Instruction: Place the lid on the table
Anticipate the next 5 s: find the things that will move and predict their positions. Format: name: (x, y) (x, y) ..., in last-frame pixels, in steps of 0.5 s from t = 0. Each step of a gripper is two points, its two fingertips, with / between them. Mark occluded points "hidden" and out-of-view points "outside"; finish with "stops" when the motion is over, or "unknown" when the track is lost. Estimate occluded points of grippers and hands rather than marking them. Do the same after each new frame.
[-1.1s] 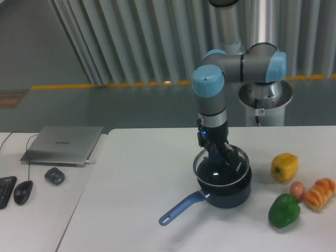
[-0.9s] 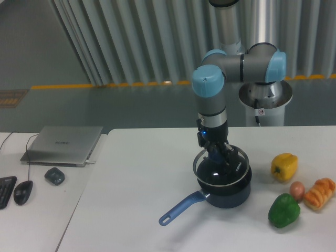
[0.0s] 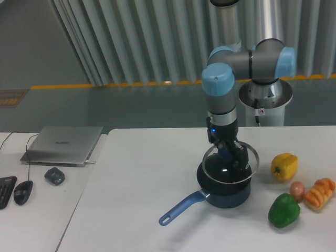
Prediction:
glass lid with blue knob: (230, 163) (246, 158) (271, 154) (297, 150) (319, 150) (334, 153) (335, 156) (335, 162) (335, 165) (335, 169) (335, 172)
gripper: (234, 166)/(226, 160) (250, 158)/(243, 152) (275, 156)/(268, 149) (304, 151)/(298, 143) (323, 149)/(319, 141) (335, 154)/(331, 145) outside outside outside outside outside

